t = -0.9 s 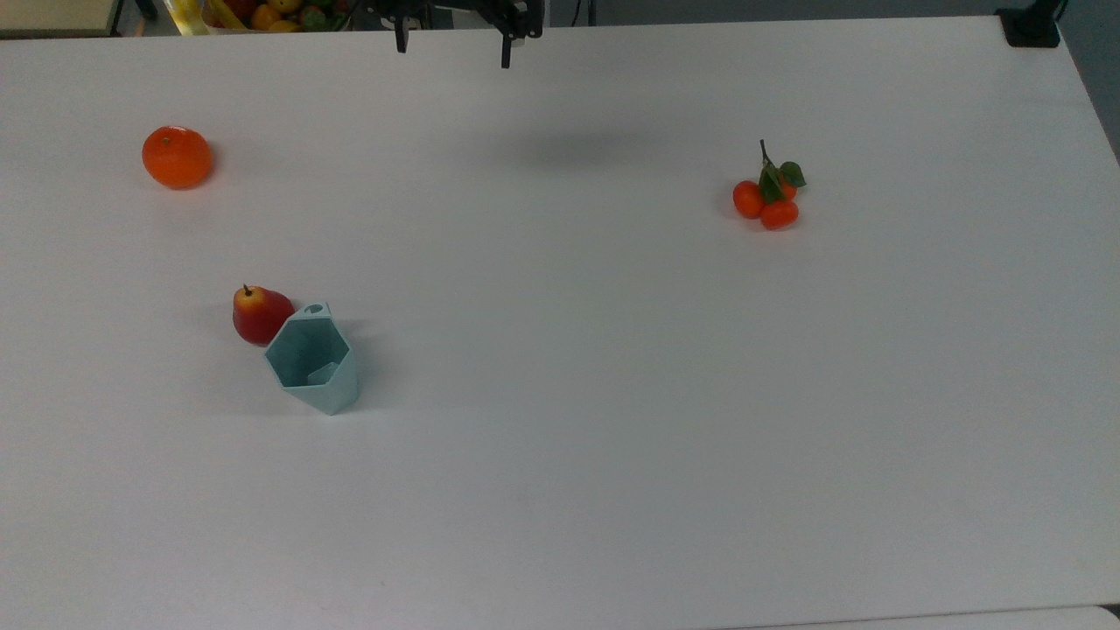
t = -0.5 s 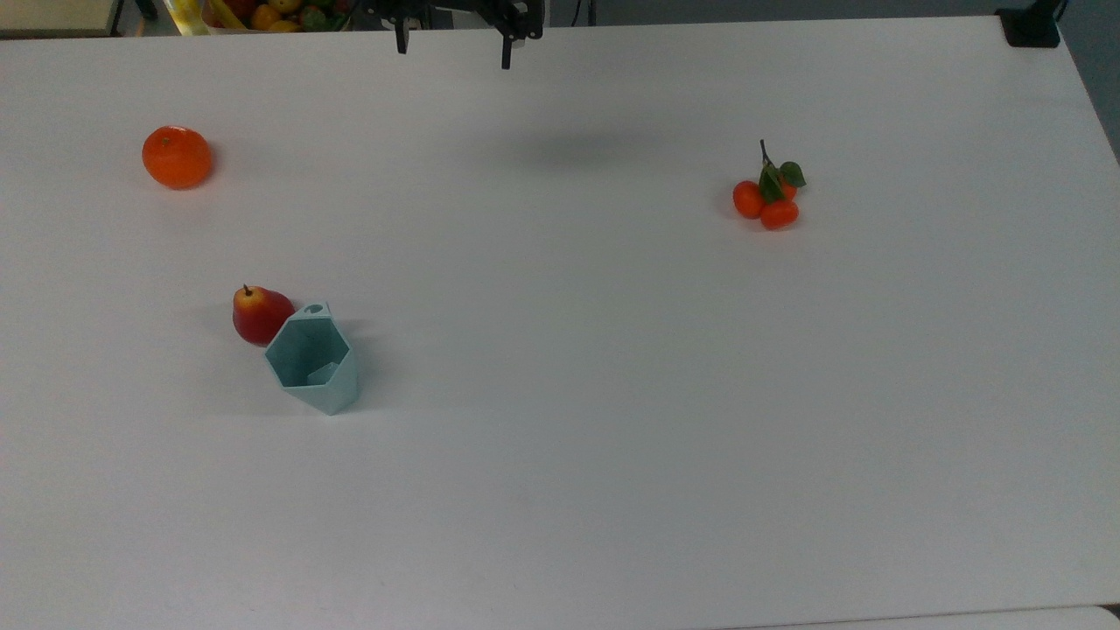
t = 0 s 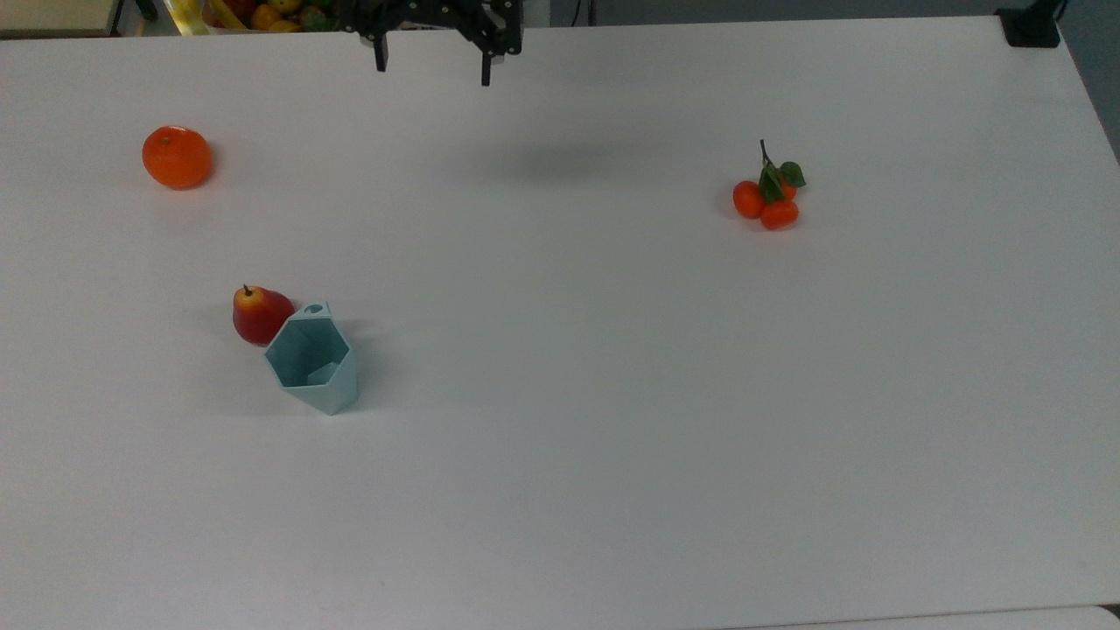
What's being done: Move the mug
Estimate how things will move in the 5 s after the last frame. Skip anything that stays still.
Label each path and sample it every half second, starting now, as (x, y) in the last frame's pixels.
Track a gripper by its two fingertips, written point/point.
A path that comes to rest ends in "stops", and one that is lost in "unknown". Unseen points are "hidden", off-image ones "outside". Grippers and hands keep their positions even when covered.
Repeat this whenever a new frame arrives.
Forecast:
light blue hexagonal mug: (313, 360) (313, 360) (313, 360) (313, 360) (312, 362) (326, 368) (419, 305) (486, 217) stops
gripper: (387, 64)/(481, 77) (331, 159)/(423, 168) (275, 230)/(363, 236) (272, 296)/(349, 301) (300, 321)/(333, 324) (310, 326)/(333, 329) (414, 276)/(438, 281) (478, 182)/(499, 186) (467, 168)/(509, 176) (449, 130)/(527, 147) (439, 67)/(530, 77)

